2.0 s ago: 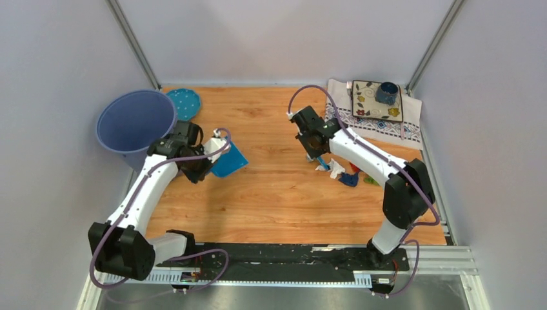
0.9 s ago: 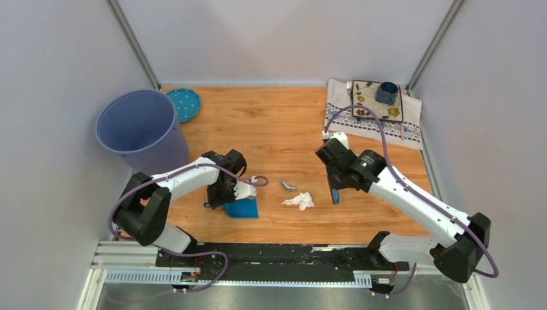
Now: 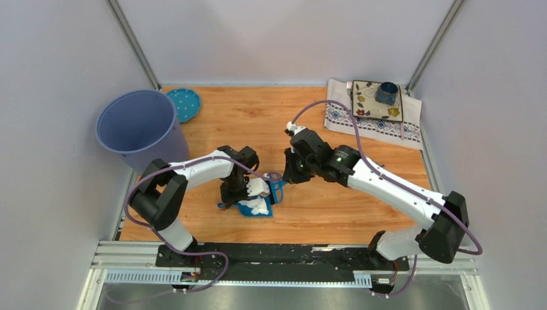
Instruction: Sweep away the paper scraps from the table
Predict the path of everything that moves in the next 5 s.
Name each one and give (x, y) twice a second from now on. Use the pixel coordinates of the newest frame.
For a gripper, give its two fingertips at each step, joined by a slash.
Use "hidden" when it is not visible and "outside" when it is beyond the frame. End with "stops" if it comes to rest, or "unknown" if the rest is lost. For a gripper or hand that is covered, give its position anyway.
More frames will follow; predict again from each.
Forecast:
blue dustpan: (253, 205) (245, 202) (248, 195) (255, 191) (254, 151) (220, 95) (167, 99) (126, 99) (107, 108) (91, 62) (200, 115)
blue hand brush: (276, 190) (293, 149) (270, 179) (272, 167) (317, 148) (337, 155) (336, 164) (333, 168) (329, 169) (352, 159) (367, 170)
white paper scrap: (256, 206) (246, 202) (249, 196) (254, 191) (252, 154) (218, 103) (167, 106) (136, 109) hidden hidden hidden
grey paper scrap: (268, 186) (271, 183) (261, 189) (262, 184) (257, 146) (221, 94) hidden hidden hidden hidden hidden
robot's left gripper: (228, 207)/(228, 207) (219, 207)/(219, 207) (222, 200)/(222, 200) (230, 200)/(230, 200) (240, 176)/(240, 176) (204, 124)/(204, 124) (134, 113)/(134, 113) (91, 135)/(91, 135) (75, 124)/(75, 124) (59, 90)/(59, 90) (174, 134)/(174, 134)
robot's right gripper: (285, 178)/(285, 178) (299, 144)/(300, 144) (275, 167)/(275, 167) (278, 163)/(278, 163) (344, 131)/(344, 131) (348, 155)/(348, 155) (346, 163)/(347, 163) (343, 166)/(344, 166) (339, 166)/(339, 166) (357, 159)/(357, 159) (370, 159)/(370, 159)

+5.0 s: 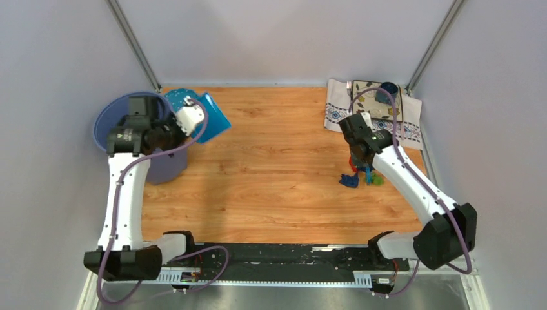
blue dustpan: (208, 119) (225, 171) (238, 199) (246, 205) (246, 206) (254, 202) (256, 202) stops
blue hand brush: (368, 170) (326, 179) (309, 167) (305, 164) (309, 160) (339, 158) (320, 180) (312, 183) (306, 185) (307, 183) (312, 183)
dark blue crumpled scrap: (349, 180) (313, 190) (292, 193) stops
long dark blue scrap: (363, 168) (318, 168) (298, 170) (298, 170) (309, 166) (342, 164) hidden hidden hidden hidden hidden
red paper scrap: (353, 164) (315, 172) (296, 176) (296, 176) (305, 169) (336, 167) hidden hidden hidden hidden hidden
robot's left gripper: (183, 142)/(183, 142) (206, 200)/(206, 200) (212, 208)/(212, 208) (221, 207)/(221, 207) (220, 207)/(220, 207) (228, 203)/(228, 203) (231, 197)/(231, 197) (234, 199)/(234, 209) (232, 201)/(233, 213) (232, 206)/(232, 206) (233, 202)/(233, 202)
robot's right gripper: (367, 161)/(367, 161) (324, 178)/(324, 178) (317, 164)/(318, 163) (315, 158)/(316, 157) (312, 151)/(313, 151) (338, 144)/(339, 144) (320, 177)/(320, 177) (315, 177)/(315, 177) (313, 178)/(314, 178) (315, 175)/(315, 175) (321, 174)/(322, 173)

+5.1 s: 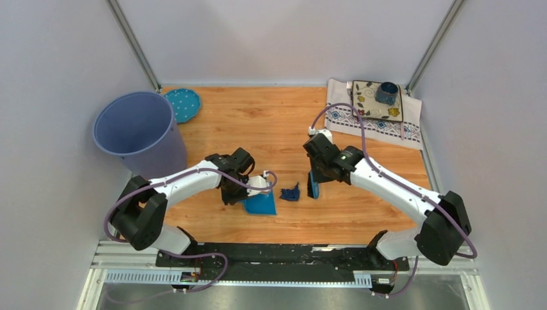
blue dustpan: (258, 202) (261, 199) (259, 174) (241, 117) (179, 92) (120, 92) (109, 98) (143, 98) (241, 145) (243, 192) (242, 196)
blue hand brush: (314, 183) (276, 185) (310, 153) (334, 154) (334, 162) (331, 167) (325, 166) (338, 162) (364, 156) (343, 162) (302, 174)
dark blue crumpled scrap: (291, 194) (250, 201) (248, 177) (229, 128) hidden hidden hidden hidden hidden hidden hidden
long dark blue scrap: hidden (343, 164) (343, 164) (343, 164) (343, 164) (343, 164) hidden hidden (343, 164) (336, 167) (296, 179)
red paper scrap: hidden hidden hidden (337, 167) (337, 167) (337, 167) (337, 167) (337, 167) (337, 167) (331, 169) (292, 183)
grey and white paper scrap: hidden (355, 163) hidden hidden hidden hidden hidden hidden (355, 163) (350, 164) (325, 169)
robot's left gripper: (233, 203)/(233, 203) (236, 202)/(236, 202) (236, 197)/(236, 197) (218, 138)/(218, 138) (150, 107)/(150, 107) (103, 127)/(103, 127) (89, 126)/(89, 126) (90, 83)/(90, 83) (221, 170)/(221, 170) (217, 199)/(217, 199) (216, 200)/(216, 200)
robot's right gripper: (317, 177)/(318, 177) (282, 180)/(282, 180) (327, 150)/(327, 150) (346, 156)/(346, 156) (347, 166)/(347, 166) (342, 168)/(342, 168) (335, 167)/(335, 167) (350, 156)/(351, 156) (366, 148)/(367, 148) (347, 152)/(348, 152) (298, 170)/(298, 170)

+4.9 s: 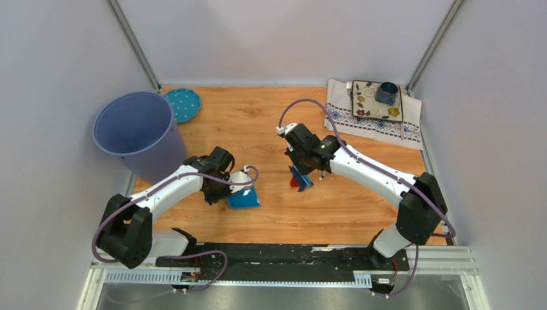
blue dustpan: (242, 196) (244, 198) (248, 198) (250, 196) (251, 196) (254, 197) (260, 176) (243, 122) (187, 106) (142, 106) (126, 106)
blue hand brush: (303, 176) (301, 164) (285, 181) (268, 179) (282, 174) (264, 181) (285, 147) (325, 134) (330, 146) (330, 156) (325, 157)
long dark blue scrap: (298, 179) (283, 182) (276, 184) (256, 192) (256, 194) (252, 196) (250, 180) (232, 130) hidden hidden hidden
red paper scrap: (294, 182) (279, 187) (274, 188) (262, 192) (265, 191) (258, 193) (261, 170) (239, 118) (178, 98) (138, 109) (158, 121)
robot's left gripper: (216, 200)/(216, 200) (218, 200)/(218, 200) (223, 200)/(223, 200) (224, 199)/(224, 199) (226, 200)/(226, 200) (228, 202)/(228, 202) (237, 190)/(237, 190) (223, 145)/(223, 145) (161, 116)/(161, 116) (108, 133)/(108, 133) (97, 122)/(97, 122)
robot's right gripper: (303, 168)/(303, 167) (303, 155)/(304, 155) (290, 173)/(290, 173) (274, 171)/(274, 171) (286, 165)/(287, 164) (266, 173)/(266, 173) (293, 145)/(294, 145) (338, 136)/(338, 135) (341, 152)/(341, 152) (340, 156)/(340, 156) (333, 156)/(333, 156)

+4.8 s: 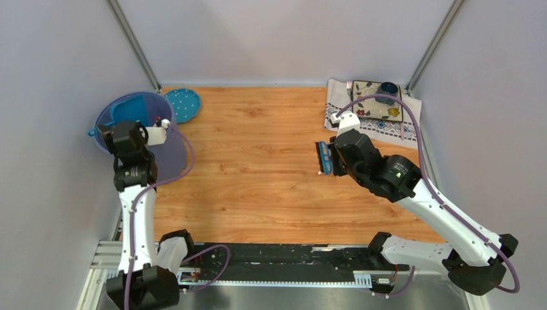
blue dustpan: (128, 114) (120, 91) (153, 77) (242, 160) (235, 192) (232, 198) (233, 199) (237, 201) (249, 201) stops
blue hand brush: (325, 158) (324, 157) hidden (374, 161) (334, 171) (304, 165) (291, 174) (293, 159) (311, 172) (273, 188) (286, 172)
green paper scrap: hidden hidden (373, 179) (373, 179) (346, 178) (317, 191) (316, 192) (316, 192) (316, 192) (310, 196) (309, 196)
grey and white paper scrap: (325, 167) (325, 167) (325, 167) (325, 167) (321, 171) (293, 189) (292, 189) (292, 189) (292, 189) (266, 205) (260, 205)
tiny red paper scrap: hidden hidden (361, 164) (361, 164) hidden (297, 182) (297, 182) (297, 182) (297, 182) (264, 195) (252, 200)
robot's left gripper: (99, 129)/(99, 129) (93, 111)/(93, 111) (125, 102)/(125, 102) (214, 171)/(214, 171) (207, 196)/(207, 196) (204, 199)/(204, 199) (205, 200)/(205, 200) (211, 204)/(211, 204) (224, 201)/(224, 201) stops
robot's right gripper: (334, 157)/(334, 157) (332, 157)/(333, 156) (378, 149)/(379, 149) (375, 150)/(375, 150) (328, 162)/(328, 162) (309, 160)/(309, 159) (293, 172)/(293, 171) (303, 151)/(303, 151) (312, 163)/(313, 163) (276, 175)/(276, 175) (292, 162)/(293, 162)

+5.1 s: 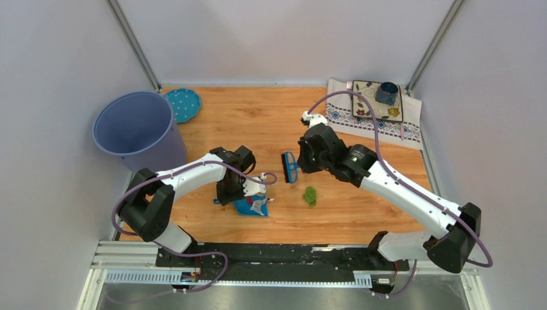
blue dustpan: (250, 204) (250, 206) (254, 208) (254, 208) (256, 208) (262, 198) (261, 163) (228, 104) (156, 91) (117, 106) (114, 108)
blue hand brush: (291, 167) (266, 188) (282, 171) (334, 193) (283, 192) (286, 177) (347, 154) (346, 178) (345, 185) (339, 186) (335, 186)
green paper scrap: (309, 196) (309, 196) (309, 196) (309, 196) (272, 198) (257, 195) (254, 163) (219, 112) (155, 104) hidden hidden
grey and white paper scrap: (259, 205) (254, 207) (256, 210) (256, 210) (256, 210) (253, 201) (252, 170) (220, 118) (154, 109) hidden hidden
robot's left gripper: (224, 204)/(224, 204) (223, 207)/(223, 207) (228, 210)/(228, 210) (228, 210)/(228, 210) (230, 209)/(230, 209) (236, 205)/(236, 205) (240, 176)/(240, 176) (210, 125)/(210, 125) (120, 114)/(120, 114) (87, 136)/(87, 136) (82, 117)/(82, 117)
robot's right gripper: (299, 162)/(300, 162) (269, 180)/(270, 180) (289, 164)/(289, 164) (337, 183)/(337, 183) (276, 186)/(276, 186) (289, 166)/(290, 166) (365, 163)/(365, 163) (355, 180)/(356, 180) (353, 184)/(353, 183) (345, 182)/(346, 182) (343, 182)/(343, 182)

